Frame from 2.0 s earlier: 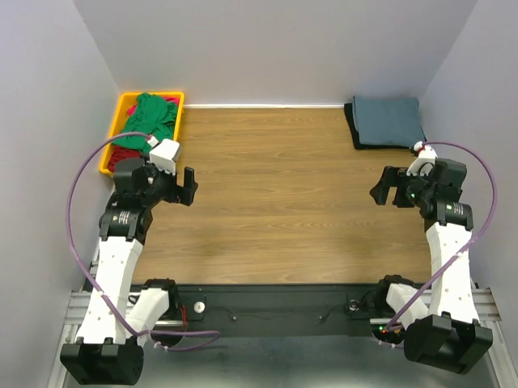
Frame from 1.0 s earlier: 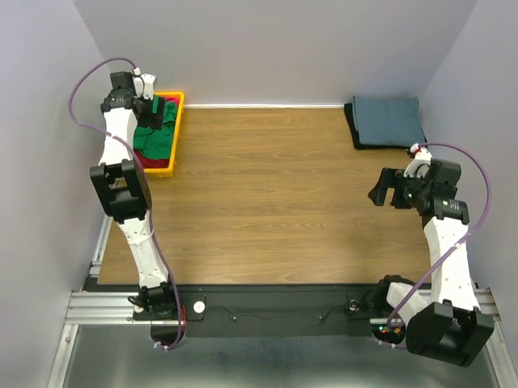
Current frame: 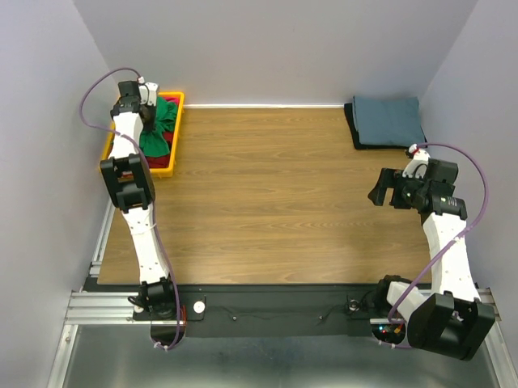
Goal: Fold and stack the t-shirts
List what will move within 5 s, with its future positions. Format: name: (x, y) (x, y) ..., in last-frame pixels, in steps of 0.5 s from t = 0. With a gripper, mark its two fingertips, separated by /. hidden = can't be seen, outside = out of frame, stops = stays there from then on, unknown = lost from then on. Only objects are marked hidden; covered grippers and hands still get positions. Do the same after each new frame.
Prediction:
green t-shirt: (152, 124) (140, 93) (244, 86) (273, 226) (275, 229) (275, 229) (275, 229) (278, 167) (283, 63) (265, 181) (267, 185)
left gripper: (151, 130)/(149, 129) (130, 78)/(128, 77) (230, 71)/(228, 68) (228, 193)/(213, 200) (230, 215)/(216, 222) (250, 210)/(236, 213) (259, 215)/(253, 216) (247, 167)/(244, 168) (225, 89)/(222, 91) (223, 190)/(216, 193) (260, 197)/(246, 201)
right gripper: (368, 195)/(384, 169) (369, 195)/(384, 169) (369, 197)/(384, 171) (363, 195)/(374, 166) (330, 210)/(332, 182) (320, 211)/(317, 197) (319, 212)/(318, 205) (335, 153)/(334, 149) (360, 54)/(359, 50) (346, 172)/(344, 169) (350, 197)/(348, 193)

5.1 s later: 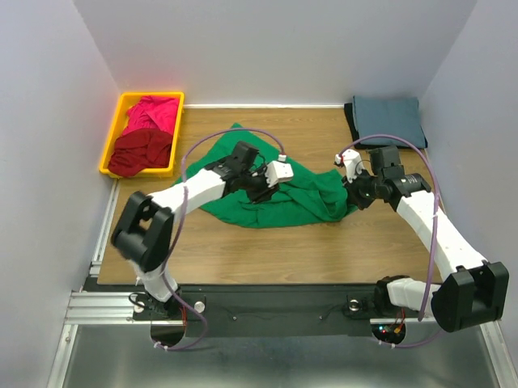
green t-shirt: (267, 187) (267, 187) (267, 187) (268, 187) (268, 187) (268, 187) (275, 171) (297, 115) (307, 138) (294, 174) (281, 209)
left gripper: (270, 199)/(254, 203) (277, 194)/(264, 198) (274, 182)/(261, 188) (274, 173)/(259, 179) (274, 195)/(264, 196) (274, 192)/(270, 192) (258, 161)/(254, 162) (204, 95)/(202, 97) (196, 113)/(193, 115) (199, 136)/(193, 136) (202, 160)/(193, 158)
right gripper: (351, 204)/(349, 200) (352, 203)/(349, 199) (355, 199)/(352, 195) (356, 189)/(354, 186) (355, 192)/(353, 188) (356, 192)/(353, 188) (367, 170)/(365, 166) (405, 88)/(404, 84) (417, 90)/(413, 82) (369, 111)/(359, 96) (321, 132)/(305, 110)

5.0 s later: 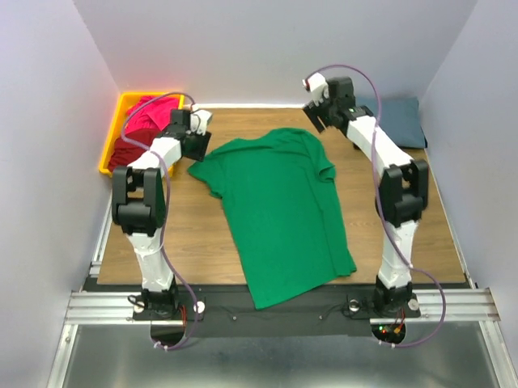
green t-shirt: (281, 209) (281, 209) (281, 209) (285, 209) (293, 207) (299, 207) (299, 205) (298, 191) (295, 172) stops
left gripper: (202, 160)/(193, 158) (205, 170)/(196, 169) (217, 191)/(210, 194) (212, 190)/(209, 190) (213, 197)/(208, 198) (226, 215)/(218, 218) (226, 184)/(219, 186) (221, 172)/(216, 172) (214, 173)/(204, 174) (208, 193)/(201, 197) (207, 207)/(203, 208)
right gripper: (321, 132)/(304, 110) (337, 188)/(323, 163) (341, 217)/(329, 196) (351, 213)/(348, 209) (363, 192)/(356, 184) (359, 183)/(342, 161) (359, 208)/(342, 182) (363, 194)/(342, 172) (344, 184)/(324, 165) (335, 211)/(314, 190) (337, 226)/(316, 205)

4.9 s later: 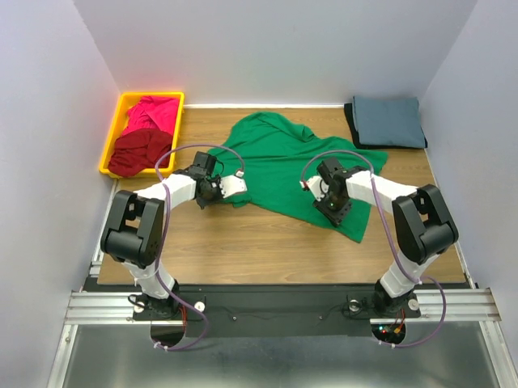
green t-shirt: (295, 172) (292, 177) (292, 177) (292, 177) (292, 177) (291, 184) (291, 188) (288, 195) (283, 204) (279, 212) (278, 213)
left gripper: (206, 206)/(202, 209) (210, 209)/(206, 207) (218, 190)/(208, 188) (229, 208)/(217, 210) (232, 211)/(226, 213) (239, 241)/(235, 243) (231, 230)/(222, 231) (227, 210)/(216, 212) (230, 199)/(218, 202) (232, 187)/(220, 192) (246, 161)/(236, 164)
right gripper: (336, 226)/(315, 205) (341, 229)/(319, 209) (340, 229)/(318, 208) (340, 229)/(318, 208) (340, 229)/(318, 208) (341, 229)/(319, 208) (346, 227)/(323, 206) (351, 221)/(327, 201) (353, 215)/(330, 195) (356, 209)/(334, 188) (343, 200)/(327, 176)

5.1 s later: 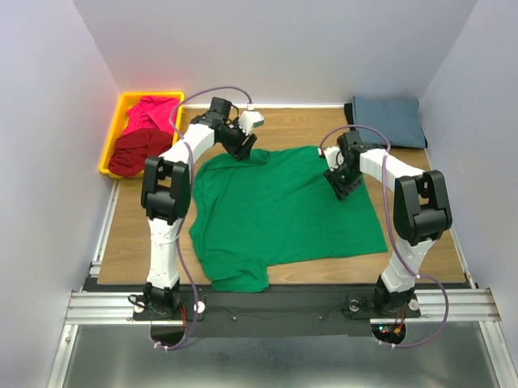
left gripper: (248, 158)/(239, 160) (245, 176)/(240, 177) (244, 200)/(236, 202) (245, 172)/(232, 174) (256, 184)/(245, 183) (258, 185)/(251, 184) (243, 168)/(238, 167) (223, 146)/(219, 146) (211, 136)/(206, 135) (210, 142)/(201, 141) (216, 145)/(209, 146)
right gripper: (341, 199)/(325, 175) (342, 200)/(327, 174) (344, 202)/(329, 176) (342, 196)/(329, 169) (340, 188)/(328, 161) (342, 189)/(330, 162) (342, 189)/(331, 162) (342, 189)/(331, 162) (343, 191)/(331, 163) (345, 185)/(334, 158) (346, 182)/(335, 155)

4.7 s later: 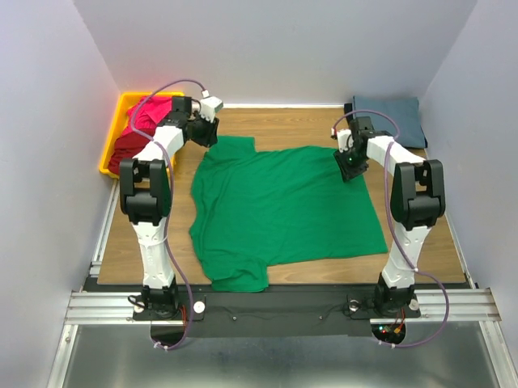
left gripper: (215, 145)/(206, 146) (217, 145)/(212, 146) (212, 156)/(205, 159) (207, 167)/(198, 172) (194, 226)/(186, 227) (188, 234)/(179, 236) (194, 228)/(186, 229) (192, 233)/(185, 233) (193, 219)/(186, 220) (208, 165)/(199, 168) (220, 129)/(211, 133)
right gripper: (346, 181)/(334, 154) (346, 183)/(335, 155) (354, 199)/(341, 172) (363, 216)/(347, 188) (371, 245)/(350, 216) (370, 243)/(350, 215) (364, 233)/(345, 205) (363, 238)/(343, 210) (363, 230)/(346, 206) (360, 190)/(355, 173) (357, 161)/(359, 150)

